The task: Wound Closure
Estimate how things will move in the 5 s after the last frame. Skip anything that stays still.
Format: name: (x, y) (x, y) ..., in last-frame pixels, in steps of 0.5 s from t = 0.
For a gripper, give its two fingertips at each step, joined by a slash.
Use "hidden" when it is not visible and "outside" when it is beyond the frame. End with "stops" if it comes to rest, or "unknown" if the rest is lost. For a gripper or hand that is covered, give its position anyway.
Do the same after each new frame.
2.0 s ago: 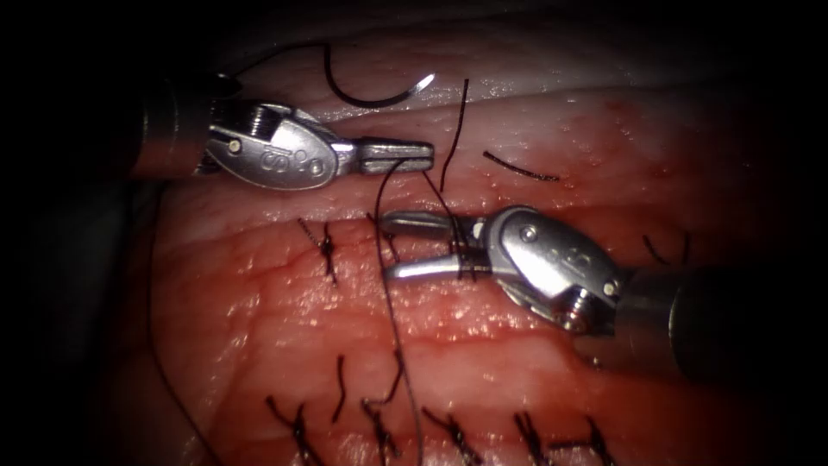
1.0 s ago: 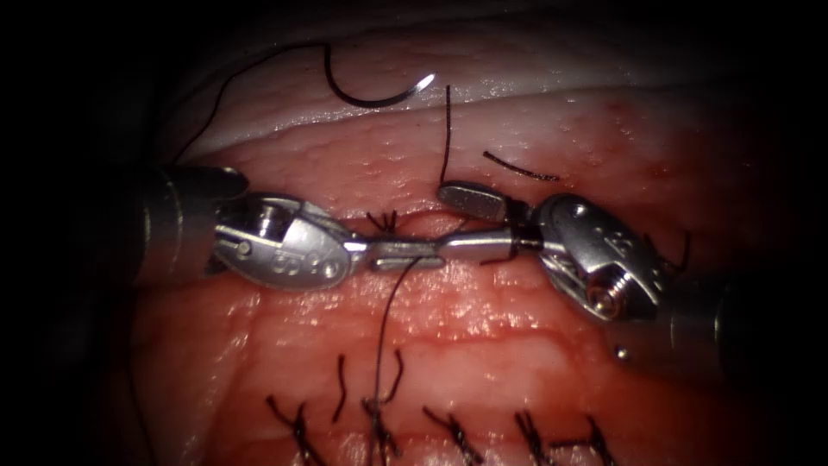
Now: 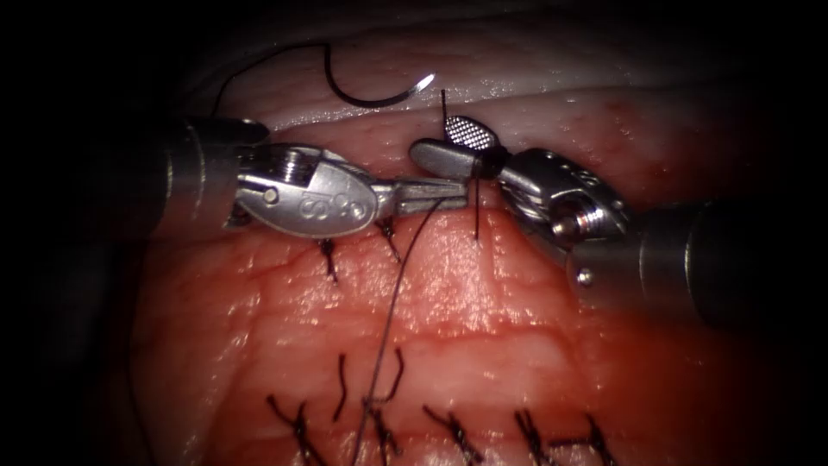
black suture thread: (404, 263) (396, 259) (366, 261) (374, 237) (390, 220) (398, 218) (417, 205) (435, 193) (442, 188) (393, 186) (273, 183)
left gripper: (466, 189)/(466, 202) (457, 181)/(457, 194) (432, 195)/(432, 208) (439, 122)/(439, 136) (443, 4)/(443, 18) (433, 1)/(433, 12) outside outside outside outside (399, 78)/(395, 96)
right gripper: (448, 122)/(411, 151) (442, 115)/(404, 142) (442, 150)/(435, 159) (444, 212)/(435, 220) (462, 248)/(451, 258) (466, 264)/(455, 274) (459, 270)/(449, 281) (453, 276)/(442, 287) (448, 281)/(438, 293) (463, 282)/(446, 312) (510, 256)/(478, 332)

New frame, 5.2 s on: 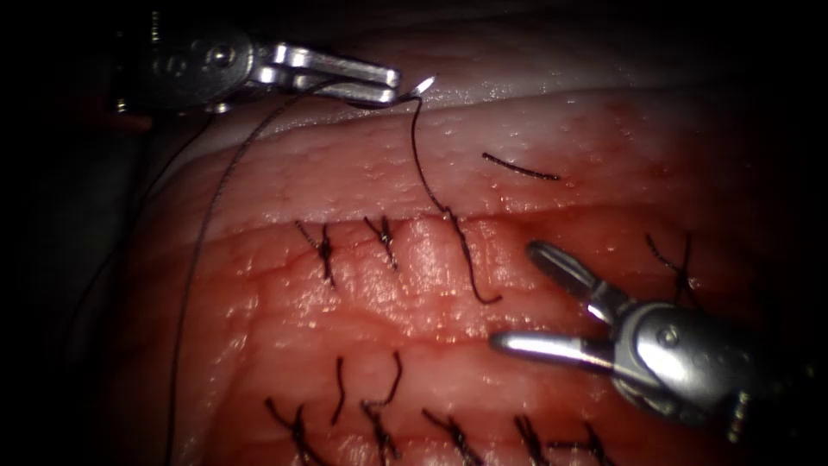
black suture thread: (225, 181) (299, 242) (361, 291) (375, 287) (367, 268) (362, 272) (364, 277) (373, 305) (441, 295) (463, 291) (459, 289)
left gripper: (399, 78)/(395, 96) (442, 168)/(438, 187) (474, 241)/(472, 260) (466, 246)/(464, 261) (459, 214)/(456, 229) (455, 225)/(454, 241) (453, 233)/(453, 248) (456, 271)/(455, 286) (458, 367)/(454, 383) outside outside
right gripper: (529, 246)/(490, 340) (457, 197)/(439, 246) (401, 152)/(400, 164) (406, 122)/(406, 135) (441, 247)/(456, 267) (454, 277)/(501, 324) (455, 290)/(507, 339) (471, 284)/(488, 300) (458, 210)/(466, 222) (439, 187)/(446, 200) (426, 182)/(432, 196)

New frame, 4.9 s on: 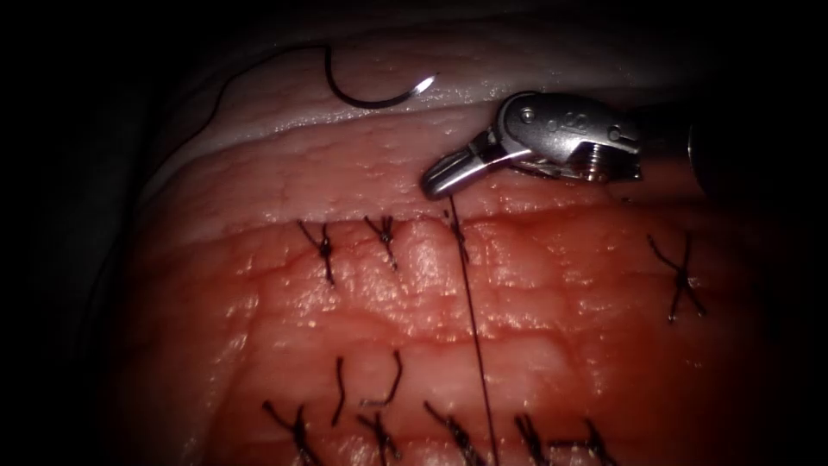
black suture thread: (467, 291) (426, 282) (385, 273) (350, 264) (339, 256) (329, 247) (324, 243) (339, 252) (354, 260) (367, 264) (379, 268)
left gripper: outside outside outside (521, 168)/(515, 187) (484, 174)/(480, 192) (448, 180)/(444, 197) (421, 188)/(417, 204) (431, 205)/(426, 222) (441, 219)/(436, 236) (453, 222)/(449, 238) (466, 225)/(462, 240)
right gripper: (423, 183)/(430, 195) (436, 181)/(440, 198) (449, 180)/(450, 200) (456, 179)/(454, 201) (439, 178)/(435, 197) (421, 178)/(416, 193) (409, 177)/(402, 190) (414, 178)/(406, 190) (424, 176)/(411, 189) (451, 164)/(418, 181) (477, 151)/(424, 172)

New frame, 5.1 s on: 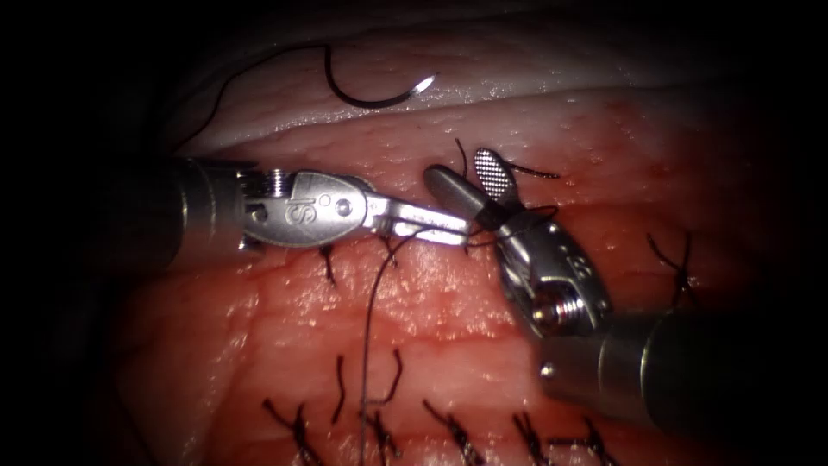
black suture thread: (382, 269) (372, 266) (363, 262) (355, 243) (347, 220) (354, 223) (408, 220) (402, 223) (405, 220) (412, 219) (431, 211)
left gripper: (468, 225)/(464, 241) (461, 218)/(457, 234) (453, 211)/(449, 227) (453, 142)/(450, 156) (455, 57)/(453, 69) (453, 50)/(450, 62) (444, 17)/(441, 28) (431, 12)/(428, 23) (445, 4)/(442, 14) outside outside
right gripper: (483, 149)/(426, 171) (462, 154)/(426, 170) (441, 158)/(427, 169) (447, 177)/(437, 185) (459, 199)/(449, 206) (461, 202)/(450, 210) (450, 230)/(440, 239) (431, 250)/(419, 259) (450, 254)/(440, 265) (444, 262)/(433, 274) (443, 261)/(432, 273)

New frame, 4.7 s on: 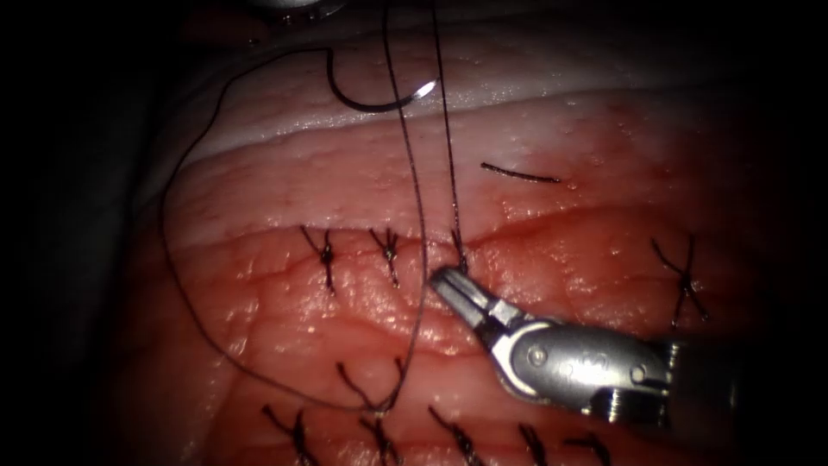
black suture thread: (422, 217) (437, 207) (395, 219) (352, 230) (319, 239) (322, 239) (325, 239) (322, 244) (315, 258) (276, 257) (215, 242)
left gripper: outside outside outside outside (451, 19)/(447, 42) (462, 30)/(458, 54) (474, 41)/(470, 65) (476, 54)/(471, 79) (482, 84)/(476, 110) (517, 157)/(509, 212) (570, 253)/(561, 353)
right gripper: (441, 268)/(431, 280) (444, 256)/(433, 269) (471, 233)/(445, 263) (497, 209)/(457, 257) (509, 188)/(458, 250) (462, 175)/(412, 237) (414, 163)/(366, 224) (410, 150)/(367, 202) (420, 144)/(385, 183) (471, 130)/(439, 171) (543, 107)/(508, 163)

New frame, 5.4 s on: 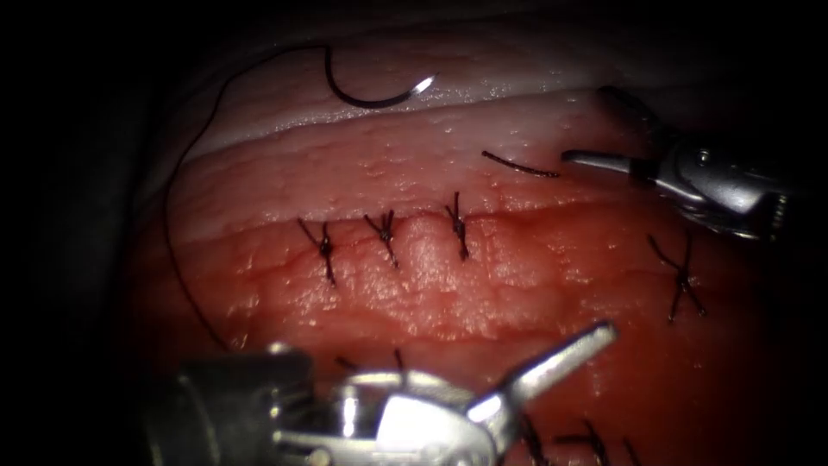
black suture thread: (167, 230) (176, 269) (179, 278) stops
left gripper: (612, 330)/(602, 464) (453, 216)/(448, 368) (455, 218)/(457, 284) (468, 232)/(470, 263) (470, 240)/(471, 255) (454, 230)/(454, 244) (455, 225)/(456, 240) (456, 223)/(457, 239) (458, 225)/(459, 241) (459, 258)/(460, 275) (459, 285)/(461, 302)
right gripper: (602, 89)/(563, 157) (575, 98)/(542, 174) (568, 126)/(542, 208) (560, 140)/(536, 224) (537, 161)/(518, 244) (463, 206)/(459, 288) (422, 193)/(414, 273) (392, 182)/(386, 260) (380, 173)/(386, 249) (425, 174)/(417, 258) (461, 175)/(442, 265)

